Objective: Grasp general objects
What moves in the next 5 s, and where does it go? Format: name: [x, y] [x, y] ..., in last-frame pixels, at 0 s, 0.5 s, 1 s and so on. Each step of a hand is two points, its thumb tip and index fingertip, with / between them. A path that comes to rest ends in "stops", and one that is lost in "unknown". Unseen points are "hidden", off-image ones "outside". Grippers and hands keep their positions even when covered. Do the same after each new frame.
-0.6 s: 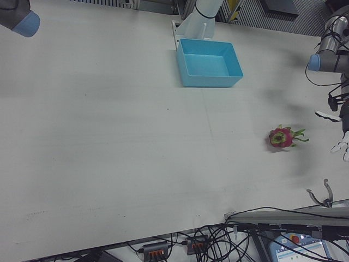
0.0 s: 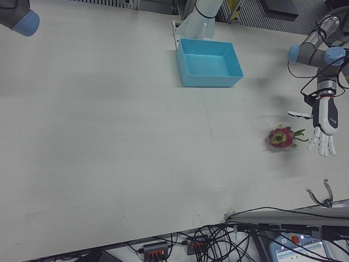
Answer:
pink dragon fruit: [282, 137] [282, 137] [282, 137] [282, 137] [282, 136] [282, 135] [282, 133] [278, 114] [274, 95] [254, 68] [236, 53]
white five-fingered robot hand: [288, 113]/[308, 149] [284, 116]/[302, 150] [280, 118]/[295, 152] [276, 121]/[289, 153] [275, 121]/[286, 150] [273, 121]/[286, 146] [272, 122]/[292, 143] [269, 102]/[285, 125] [266, 83]/[278, 106] [250, 55]/[254, 79] [239, 37]/[234, 62]

